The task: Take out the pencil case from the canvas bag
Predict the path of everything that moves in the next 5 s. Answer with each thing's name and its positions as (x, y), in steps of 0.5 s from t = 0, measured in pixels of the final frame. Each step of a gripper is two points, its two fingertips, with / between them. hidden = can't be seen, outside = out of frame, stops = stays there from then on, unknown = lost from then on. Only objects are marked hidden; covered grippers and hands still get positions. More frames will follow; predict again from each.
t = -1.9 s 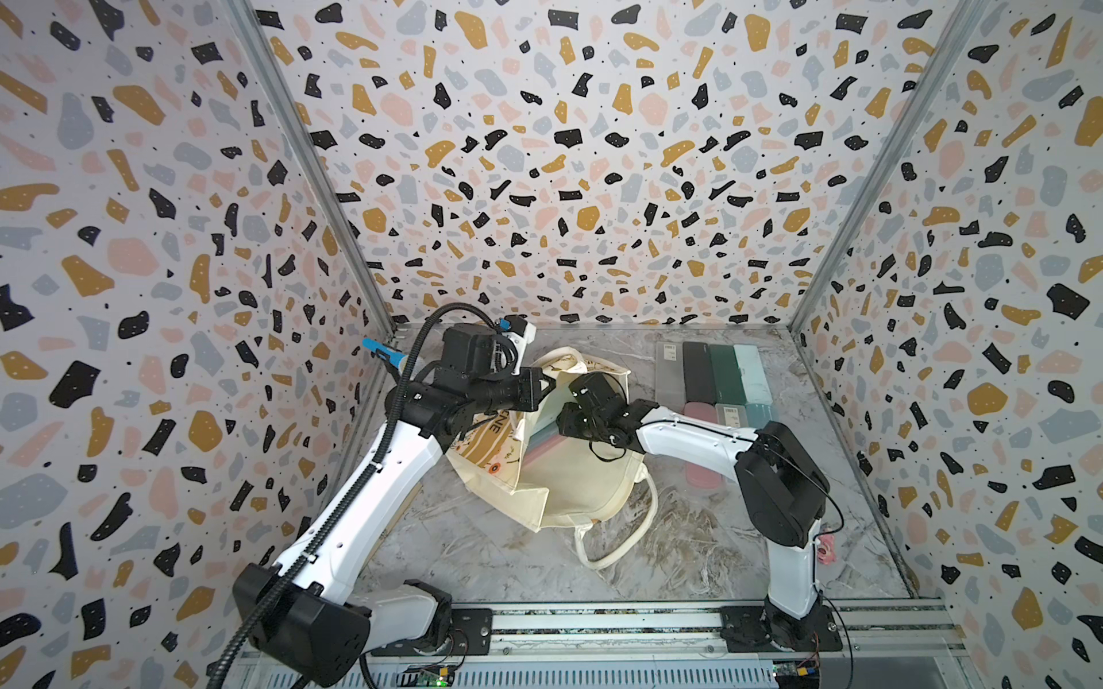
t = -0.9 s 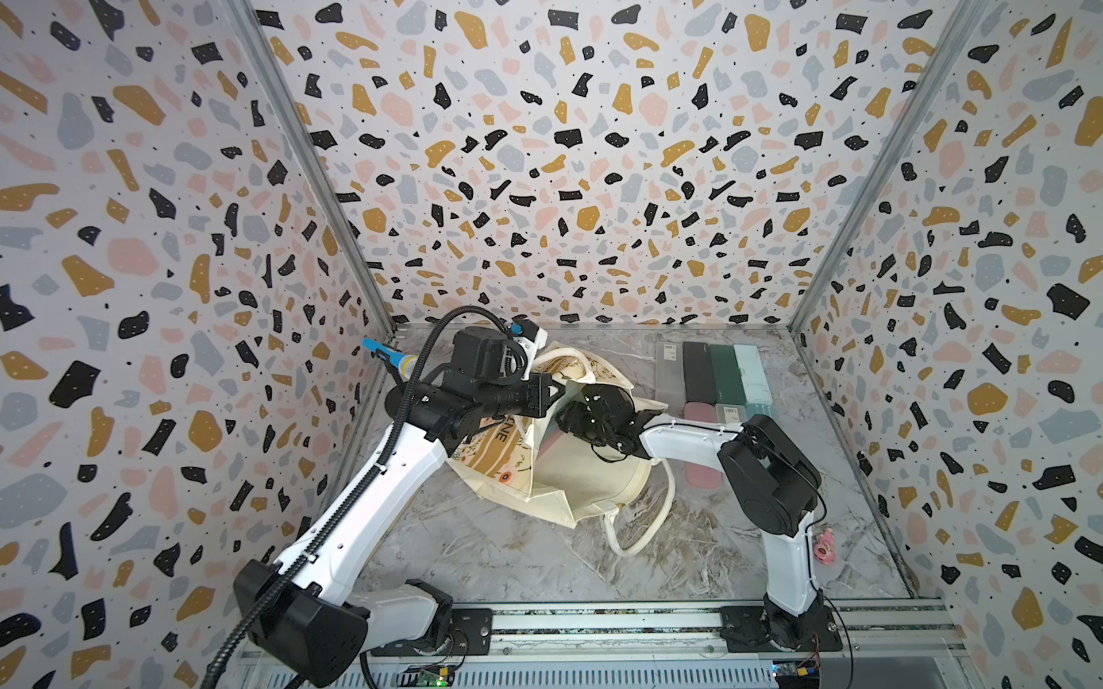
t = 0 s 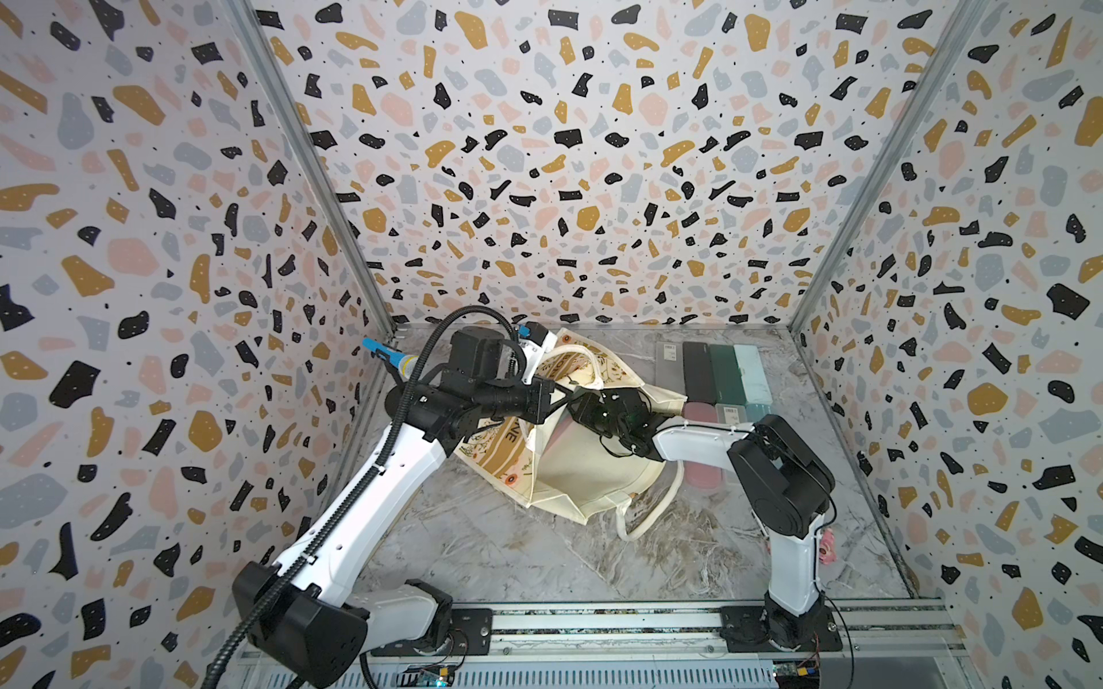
cream canvas bag: (564, 432) (577, 424) (575, 429) (573, 431) (575, 430) (581, 428) (592, 422) (582, 418) (563, 424) (550, 429) (548, 426)
teal blue pencil case: hidden (562, 422) (558, 427) (560, 427) hidden hidden (567, 420) (559, 415) (573, 406) (591, 403) (605, 416)
pale mint pencil case: hidden hidden (558, 413) (559, 413) hidden hidden hidden hidden hidden (535, 426) (532, 425)
left gripper: (572, 391)/(572, 398) (570, 391)/(570, 398) (567, 392)/(567, 399) (569, 392)/(569, 399) (576, 393)/(576, 400) (580, 394)/(580, 401) (577, 392)/(577, 399) (563, 381)/(563, 388) (554, 380)/(553, 388) (550, 381)/(548, 389) (540, 379)/(537, 388)
right gripper: (569, 400)/(569, 413) (579, 394)/(581, 407) (582, 402)/(582, 416) (579, 401)/(579, 415) (578, 396)/(578, 409) (583, 393)/(584, 405) (587, 387)/(590, 399) (577, 393)/(580, 405) (593, 387)/(596, 399) (610, 381)/(614, 393) (632, 393)/(637, 404)

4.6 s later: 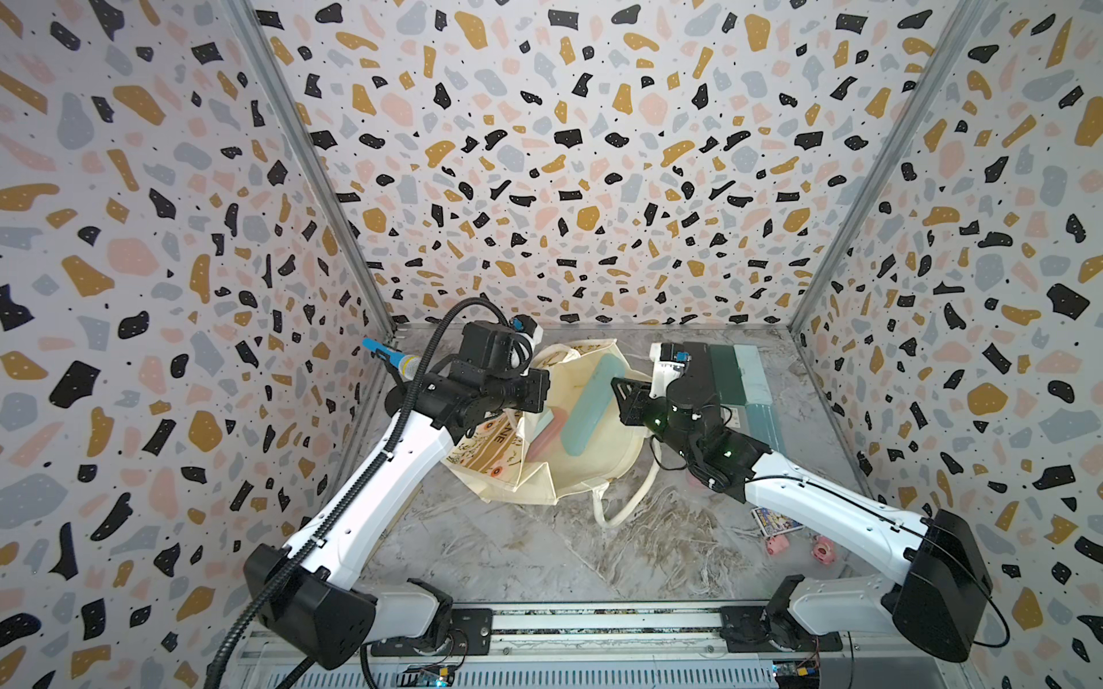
cream canvas bag: (550, 429) (548, 425) (555, 431) (554, 421) (553, 412) (550, 400) (545, 387) (520, 406) (529, 410) (522, 418) (513, 425)
teal blue pencil case: (593, 405) (608, 419) (603, 429) (633, 416) (663, 402) (669, 417) (669, 439) (659, 459) (662, 463) stops
pink pencil case: (545, 434) (543, 432) (546, 431) hidden hidden hidden (546, 403) (513, 415) (526, 421) (520, 429) (508, 431)
pale mint pencil case: (534, 425) (531, 425) hidden hidden hidden hidden (524, 398) (497, 408) (508, 417) (503, 423) (492, 424)
left gripper: (550, 381)/(548, 389) (538, 379)/(534, 388) (558, 398)/(553, 405) (562, 385)/(556, 391) (566, 373)/(559, 378) (544, 348)/(539, 355) (515, 320)/(514, 329) (494, 337)/(494, 346) (498, 344)/(498, 352) (491, 346)/(493, 354) (483, 349)/(485, 356)
right gripper: (612, 381)/(615, 393) (638, 396)/(643, 407) (636, 412)/(641, 422) (667, 402)/(671, 413) (697, 391)/(701, 403) (697, 398)/(701, 409) (690, 409)/(693, 418) (671, 414)/(676, 422) (673, 415)/(679, 425) (658, 435)/(663, 451) (644, 453)/(650, 478)

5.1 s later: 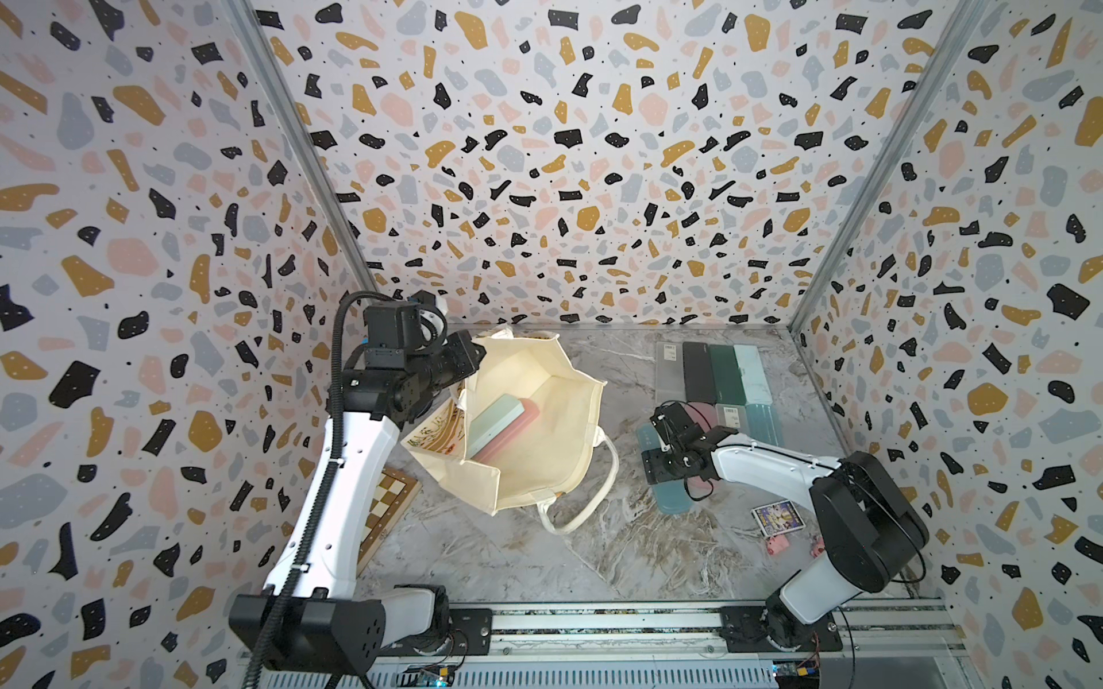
cream canvas bag: (512, 425) (515, 425) (515, 425) (515, 425) (515, 425) (515, 425) (515, 425) (520, 427) (544, 434) (555, 441) (555, 442)
pink pencil case: (507, 431) (512, 431) (512, 431) (514, 432) (513, 433) (512, 434) (512, 434) (515, 433) (531, 431) (545, 434) (547, 434)
pale mint pencil case: (491, 424) (498, 424) (498, 424) (498, 424) (498, 425) (496, 427) (496, 427) (501, 425) (523, 419) (538, 422) (541, 422)
left gripper: (483, 350)/(484, 357) (484, 350)/(486, 357) (484, 350)/(486, 357) (484, 350)/(486, 357) (486, 350)/(488, 357) (488, 351)/(489, 358) (488, 351)/(489, 358) (498, 353)/(499, 360) (544, 363)/(544, 370) (564, 372)/(562, 378) (565, 377)/(563, 384)
right gripper: (643, 455)/(650, 481) (645, 455)/(650, 481) (651, 444)/(653, 470) (653, 432)/(653, 458) (649, 427)/(650, 454) (638, 427)/(641, 453) (645, 431)/(648, 454) (653, 423)/(658, 451) (636, 427)/(658, 465) (578, 476)/(598, 501) (572, 443)/(580, 463)

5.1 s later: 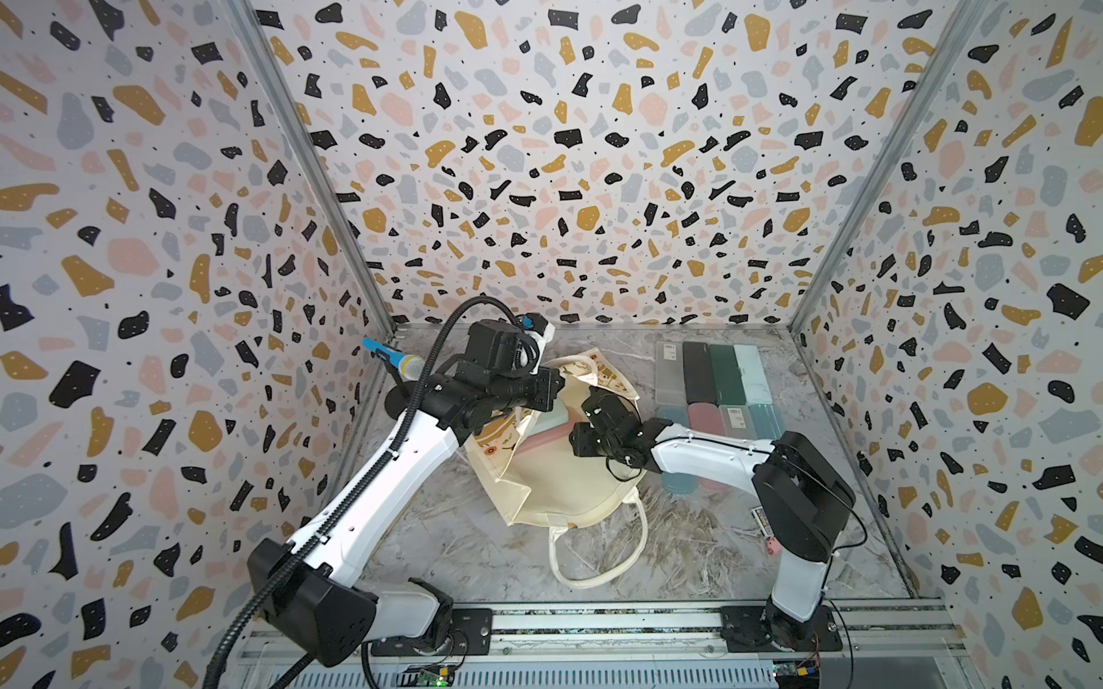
left gripper: (565, 379)/(564, 386) (566, 383)/(565, 391) (571, 388)/(569, 396) stops
right gripper: (570, 434)/(576, 453) (566, 428)/(570, 443) (565, 422)/(568, 435) (568, 415)/(571, 429) (573, 411)/(575, 427) (572, 410)/(574, 426) (573, 413)/(575, 428) (574, 415)/(577, 430) (571, 422)/(575, 436) (566, 433)/(573, 448) (563, 438)/(573, 452)

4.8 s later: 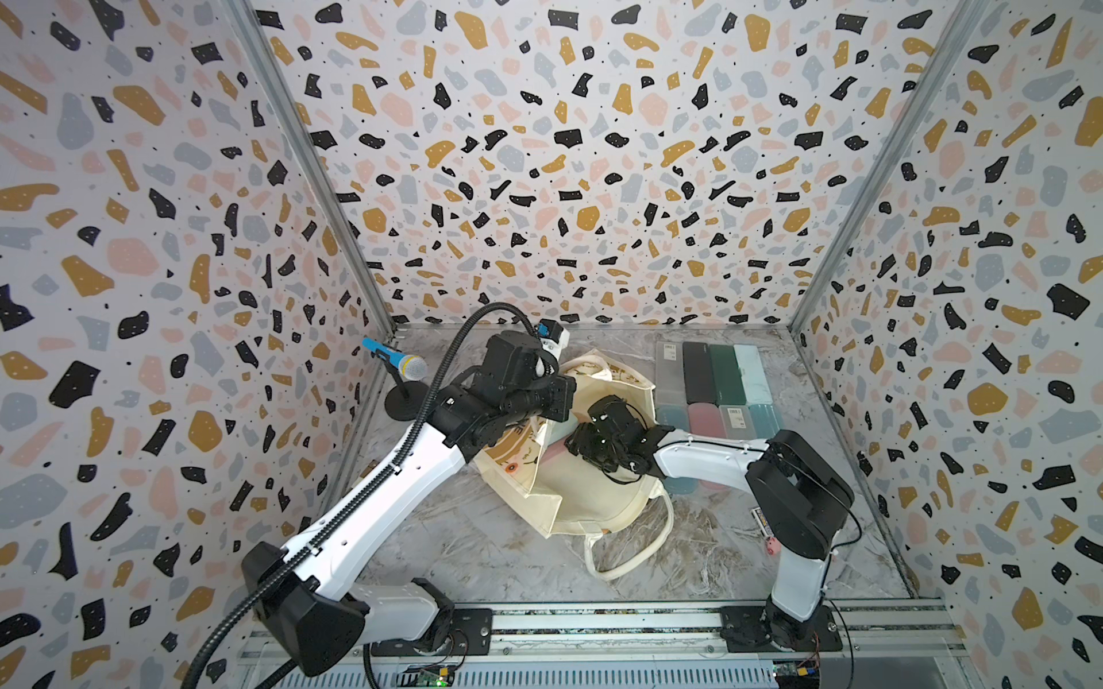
cream canvas bag: (569, 446) (570, 448) (574, 447) (575, 446) (576, 447) (576, 447) (579, 446) (583, 446) (590, 448) stops
left gripper: (574, 393)/(572, 401) (579, 393)/(577, 402) (583, 394)/(581, 402) (584, 394)/(582, 401) (584, 394)/(582, 401) (585, 394)/(583, 401) stops
right gripper: (565, 439)/(574, 453) (563, 434)/(573, 448) (565, 425)/(574, 440) (567, 425)/(575, 440) (567, 428)/(575, 443) (566, 431)/(574, 445) (570, 425)/(577, 439) (574, 421)/(580, 435) (578, 420)/(584, 434) stops

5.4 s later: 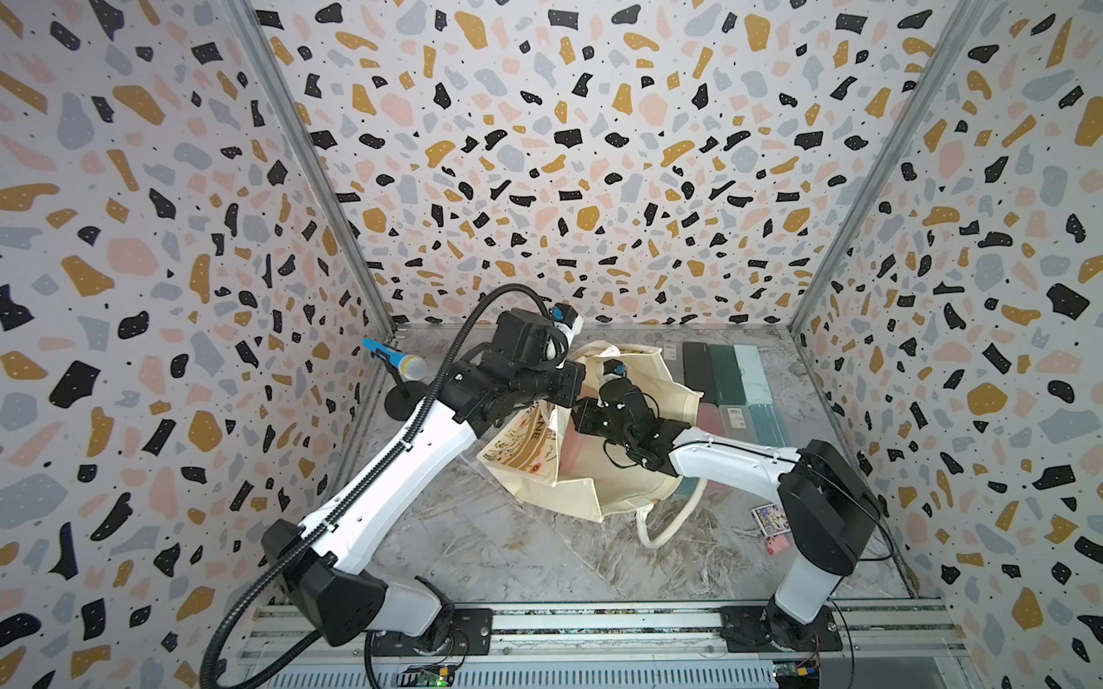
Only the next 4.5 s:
cream canvas bag: (586, 436) (575, 426) (551, 391) (514, 396) (519, 405) (511, 407) (502, 409) (482, 408) stops
pink pencil case: (574, 438) (600, 418) (695, 391) (698, 415) (643, 434) (632, 435) (621, 435) stops
pale mint pencil case: hidden (555, 434) (529, 412) (483, 400) (498, 417) (488, 416) (477, 415) (453, 412) stops
left gripper: (582, 381)/(579, 389) (574, 366)/(569, 375) (536, 331)/(533, 339) (509, 331)/(507, 340) (490, 346)/(489, 355) (484, 346)/(482, 355) (477, 346)/(475, 355) (457, 346)/(453, 355) (446, 346)/(443, 355) (446, 346)/(443, 355)
right gripper: (574, 407)/(576, 424) (597, 387)/(606, 409) (696, 360)/(705, 389) (696, 381)/(700, 405) (630, 398)/(637, 408) (626, 398)/(632, 408) (621, 398)/(628, 408) (604, 416)/(609, 434) (597, 444)/(603, 465) (598, 444)/(605, 465)

